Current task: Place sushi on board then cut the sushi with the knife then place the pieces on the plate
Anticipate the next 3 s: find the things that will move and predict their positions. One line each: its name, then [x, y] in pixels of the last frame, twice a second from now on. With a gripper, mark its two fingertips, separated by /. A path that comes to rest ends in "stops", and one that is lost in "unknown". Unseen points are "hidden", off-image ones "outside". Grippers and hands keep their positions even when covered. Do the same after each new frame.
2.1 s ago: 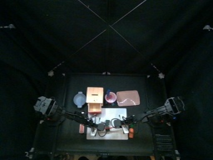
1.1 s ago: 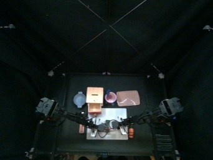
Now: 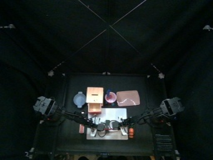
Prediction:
red plastic knife: [111, 129] [111, 131] [110, 132] [110, 131] [110, 130] [112, 129] [120, 124]
left gripper: [103, 130]/[103, 129] [103, 131]/[103, 130] [103, 132]/[103, 131] [103, 132]/[103, 131] [102, 132]/[103, 130] [102, 132]/[104, 127] [104, 131]/[105, 125]
right gripper: [114, 128]/[114, 130] [114, 130]/[114, 131] [114, 131]/[114, 132] [114, 130]/[114, 131] [114, 129]/[114, 131] [116, 128]/[116, 129] [125, 125]/[125, 126]

